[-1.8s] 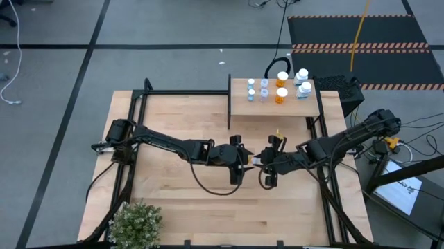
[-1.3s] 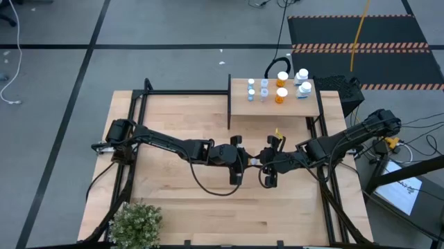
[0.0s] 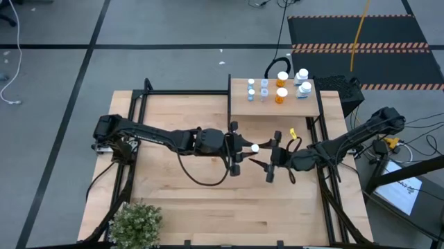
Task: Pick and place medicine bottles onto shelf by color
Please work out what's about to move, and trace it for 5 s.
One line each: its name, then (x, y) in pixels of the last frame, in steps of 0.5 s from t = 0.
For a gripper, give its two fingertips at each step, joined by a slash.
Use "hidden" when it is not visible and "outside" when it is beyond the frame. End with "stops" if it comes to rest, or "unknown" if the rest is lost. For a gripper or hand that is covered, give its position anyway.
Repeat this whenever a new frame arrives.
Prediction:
small orange bottle with white cap: (255, 150) (254, 151) (254, 152) (253, 152) (251, 152) (248, 152) (248, 152) (248, 152) (247, 151) (245, 146) (237, 118)
robot's left gripper: (257, 146)/(257, 152) (257, 147)/(258, 153) (256, 147)/(257, 155) (243, 139)/(244, 153) (242, 140)/(242, 153) (248, 142)/(248, 154) (249, 142)/(248, 155) (249, 146)/(248, 153) (249, 146)/(248, 153) (247, 142)/(247, 149) (238, 112)/(239, 119)
robot's right gripper: (250, 158)/(252, 146) (249, 156)/(251, 146) (250, 153)/(251, 149) (250, 154)/(251, 149) (246, 156)/(247, 151) (246, 156)/(247, 151) (246, 156)/(247, 151) (246, 156)/(247, 151) (246, 156)/(247, 150) (247, 160)/(249, 148) (258, 160)/(260, 148)

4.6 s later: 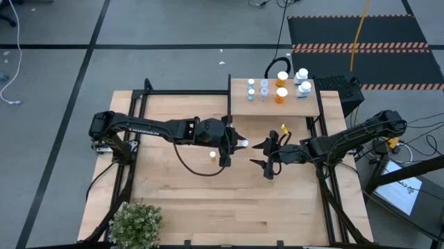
small orange bottle with white cap: (244, 145) (236, 111) (230, 87) (230, 76) (235, 78) (236, 84) (237, 87) stops
robot's left gripper: (245, 140)/(245, 146) (236, 105)/(238, 111) (228, 82)/(231, 87) (227, 70)/(229, 76) (234, 73)/(236, 78) (236, 81)/(237, 85) (237, 83)/(239, 87) (236, 81)/(239, 90) (235, 76)/(239, 87) (225, 117)/(226, 129) (215, 151)/(215, 163)
robot's right gripper: (249, 159)/(251, 148) (259, 160)/(261, 148) stops

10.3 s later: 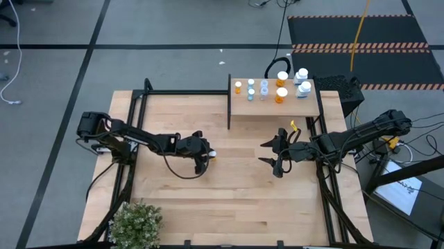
small orange bottle with white cap: (213, 156) (218, 148) (225, 131) (226, 107) (226, 89) (234, 92) (237, 92) stops
robot's left gripper: (213, 151)/(214, 157) (218, 147)/(218, 153) (227, 127)/(227, 134) (227, 102)/(228, 109) (226, 85)/(227, 92) (234, 87)/(235, 93) (236, 87)/(238, 93) (238, 91)/(239, 96) stops

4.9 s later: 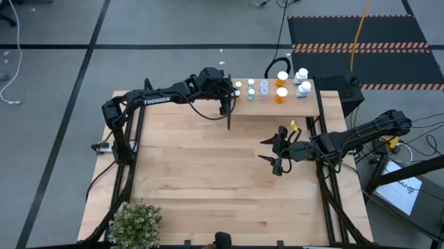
robot's left gripper: (236, 91)/(237, 97) (236, 91)/(237, 97) (237, 90)/(238, 97) (238, 88)/(240, 96) (234, 93)/(235, 101) (233, 96)/(234, 100) (235, 96)/(235, 100) (228, 106)/(228, 109) (216, 122)/(216, 126) (203, 133)/(204, 137) (202, 134)/(203, 138)
robot's right gripper: (258, 155)/(260, 143) (258, 155)/(260, 143) (258, 155)/(260, 143) (258, 155)/(260, 143) (259, 156)/(262, 144) (259, 157)/(261, 145) (259, 157)/(261, 145) (260, 156)/(262, 145) (269, 153)/(269, 148) (271, 154)/(271, 154) (271, 160)/(271, 160)

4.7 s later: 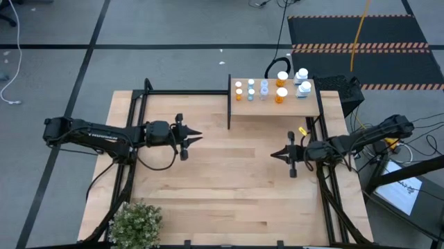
robot's left gripper: (202, 134)/(203, 138) (202, 134)/(203, 138) (202, 134)/(203, 138) (202, 135)/(203, 138) (202, 135)/(203, 139) (202, 137)/(202, 139) (193, 142)/(193, 142) (186, 144)/(186, 144) (183, 148)/(183, 148) (178, 147)/(178, 147) (175, 147)/(175, 147)
robot's right gripper: (271, 155)/(271, 155) (272, 161)/(272, 161) (281, 158)/(281, 158) (279, 160)/(279, 160) (278, 154)/(278, 154) stops

